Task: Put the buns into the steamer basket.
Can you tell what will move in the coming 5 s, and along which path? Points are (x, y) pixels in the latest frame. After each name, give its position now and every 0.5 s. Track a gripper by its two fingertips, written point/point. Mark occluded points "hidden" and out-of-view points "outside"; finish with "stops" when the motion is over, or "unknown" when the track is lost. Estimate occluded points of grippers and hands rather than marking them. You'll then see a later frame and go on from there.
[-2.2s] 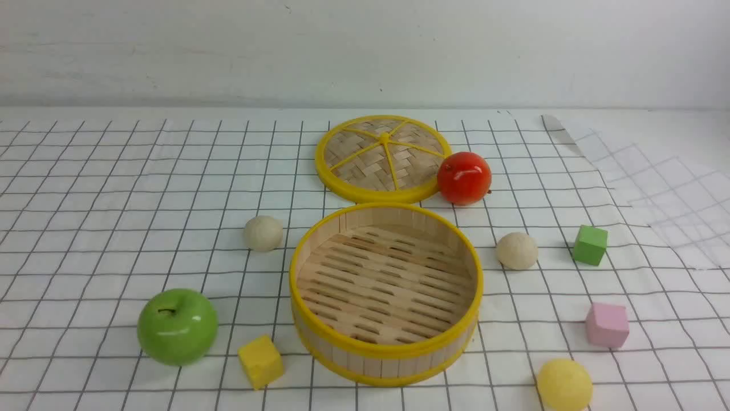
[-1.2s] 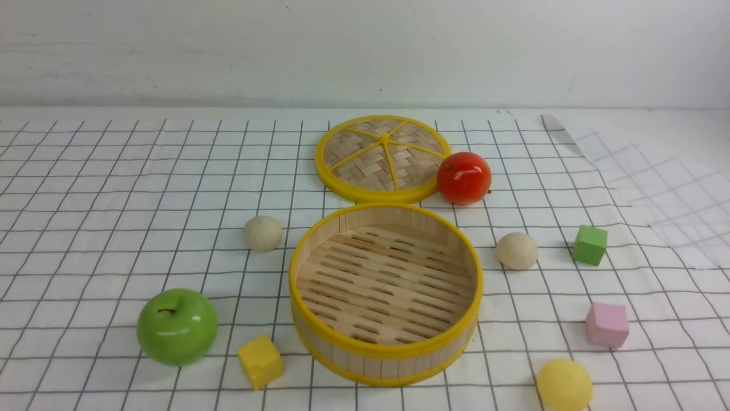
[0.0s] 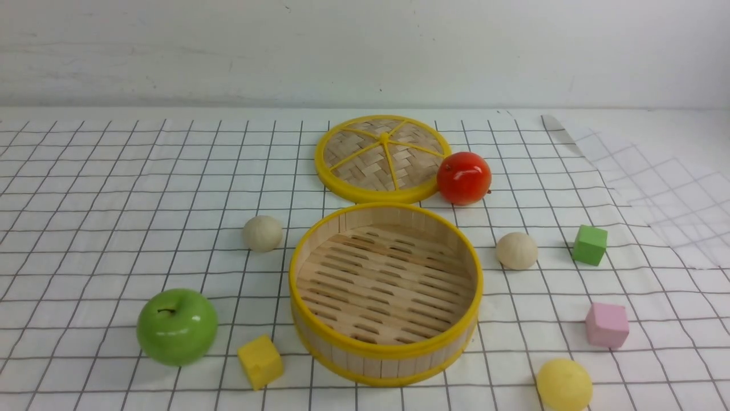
white bun: (262, 233) (262, 233) (262, 233) (266, 214) (272, 182) (338, 224) (364, 267) stops
robot's left gripper: outside (124, 238)/(151, 234) (237, 212)/(258, 211) (253, 224)/(272, 225) (262, 195)/(262, 195) (363, 233)/(363, 233) (340, 235)/(378, 241) (37, 32)/(111, 28) outside outside outside

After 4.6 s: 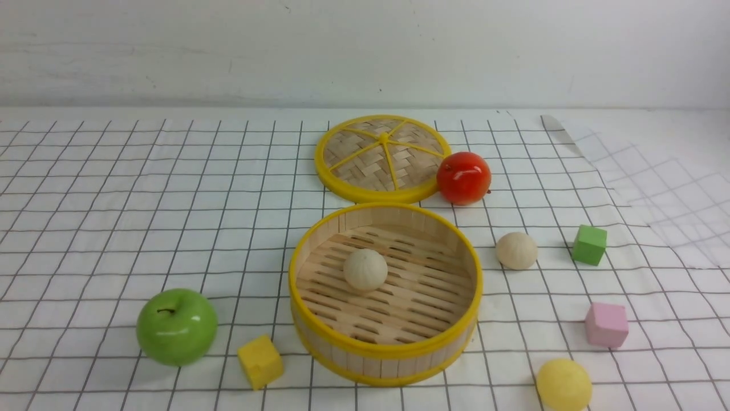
robot's right gripper: outside outside outside outside outside outside outside outside (614, 352)/(636, 353) (561, 362)/(583, 362) (554, 370)/(574, 370)

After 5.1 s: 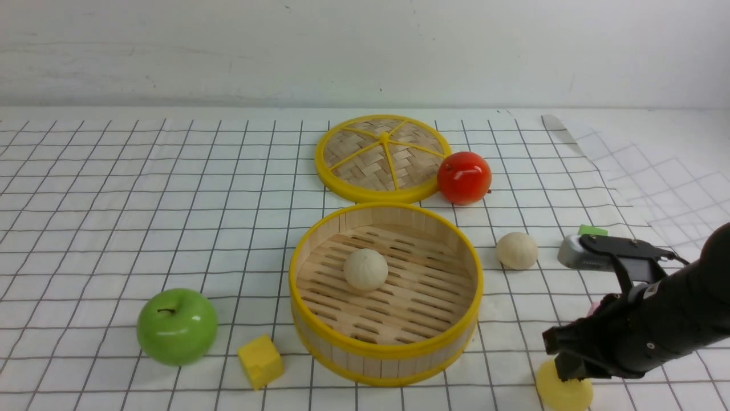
yellow bun: (563, 385) (530, 329) (443, 313) (407, 308) stops
white bun: (517, 250) (517, 250) (517, 250) (517, 250) (518, 250) (519, 250) (503, 219) (465, 240) (441, 253) stops
robot's right gripper: (556, 370)/(571, 370) (531, 315)/(532, 315) (413, 278)/(414, 278) (420, 243)/(449, 239) (514, 228)/(546, 215) (513, 249)/(525, 245) (506, 210)/(507, 210) (423, 262)/(428, 261) (403, 257)/(433, 251) (408, 220)/(440, 213) (576, 150)/(587, 146)

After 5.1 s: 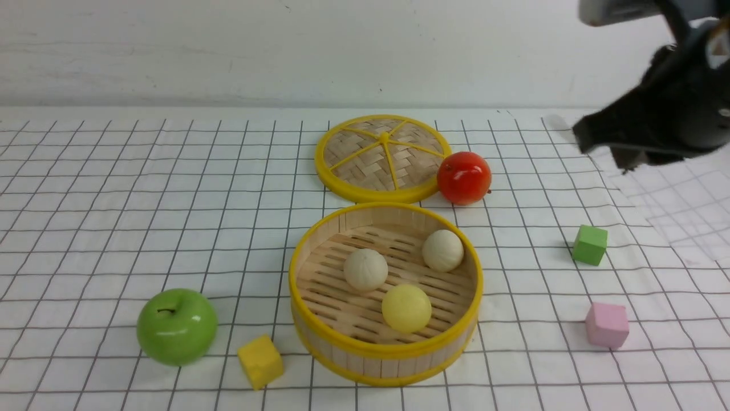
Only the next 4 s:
robot's right gripper: (617, 153)/(618, 153) (681, 239)/(681, 239) (710, 347)/(711, 347) outside outside outside stops

